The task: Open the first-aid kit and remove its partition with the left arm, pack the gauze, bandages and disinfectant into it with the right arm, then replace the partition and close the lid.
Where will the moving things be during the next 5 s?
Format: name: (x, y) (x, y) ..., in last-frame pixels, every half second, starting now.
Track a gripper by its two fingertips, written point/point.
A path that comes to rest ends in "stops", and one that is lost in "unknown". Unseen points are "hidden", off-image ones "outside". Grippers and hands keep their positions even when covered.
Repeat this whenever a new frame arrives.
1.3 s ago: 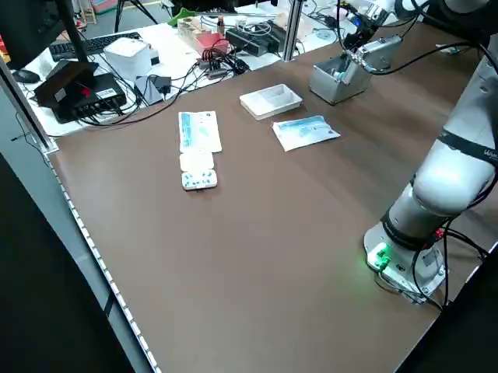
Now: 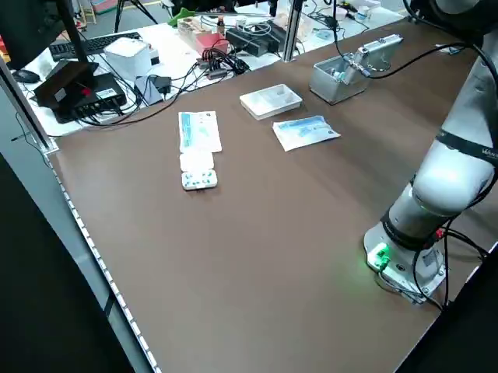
right gripper: (442, 40)/(458, 37) (442, 42)/(458, 39) (442, 44)/(458, 41) (442, 45)/(458, 43) (441, 46)/(458, 44) (441, 48)/(458, 44) (441, 48)/(458, 45) (442, 49)/(458, 45) (444, 49)/(457, 46) stops

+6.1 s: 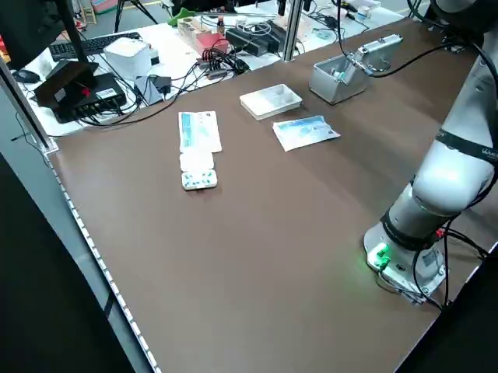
left gripper: (282, 16)/(307, 11) (282, 16)/(307, 11) (282, 17)/(307, 12) (280, 24)/(304, 19) (271, 45)/(294, 39) (262, 66)/(283, 60) (258, 82)/(278, 75) (259, 92)/(278, 86) (259, 102)/(277, 96) (262, 108)/(275, 104) (265, 108)/(271, 106)
right gripper: (447, 49)/(454, 47) (439, 49)/(446, 47) (431, 49)/(438, 47) (426, 49)/(433, 47) outside outside outside outside outside outside outside

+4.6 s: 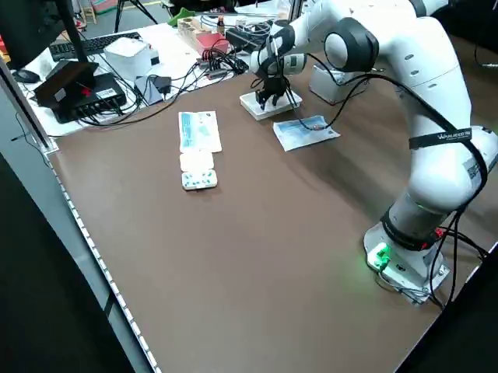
white plastic partition tray: (271, 101) (271, 101) (268, 93) (265, 84) (286, 61) (318, 50) (333, 47) (339, 47) (345, 47) (343, 46) (344, 51)
left gripper: (262, 110)/(275, 106) (265, 108)/(270, 106) (263, 99)/(266, 98) (260, 90)/(263, 88) (282, 68)/(285, 66) (315, 56)/(318, 55) (330, 53)/(333, 52) (335, 52)/(338, 52) (341, 52)/(344, 51) (338, 52)/(341, 51) (340, 58)/(343, 57)

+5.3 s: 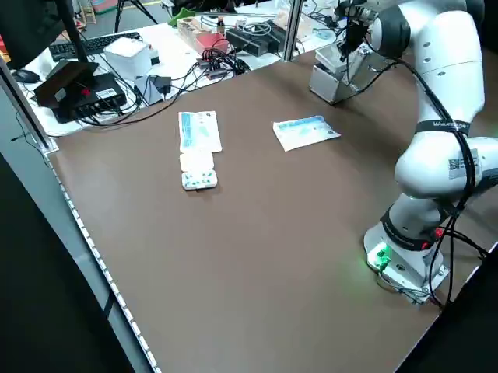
white plastic partition tray: (345, 54) (345, 57) (344, 59) (345, 60) (346, 62) stops
left gripper: (341, 61)/(344, 61) (340, 64)/(344, 63) (340, 66)/(343, 65) (341, 67)/(344, 67) (342, 69)/(346, 68) stops

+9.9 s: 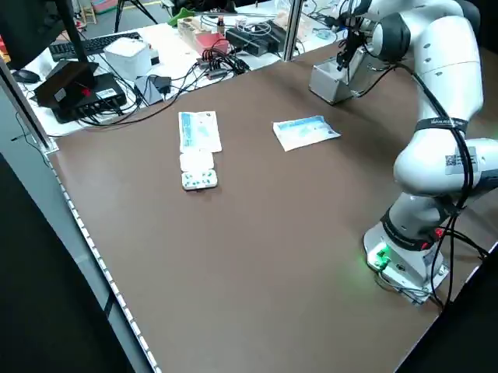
left gripper: (338, 71)/(346, 68) (340, 59)/(347, 57) (342, 48)/(348, 47) (365, 42)/(369, 41) (387, 36)/(391, 35) (387, 47)/(391, 46) (387, 58)/(391, 57) (380, 56)/(383, 55) (372, 53)/(375, 52) (363, 49)/(366, 48) (357, 45)/(360, 45)

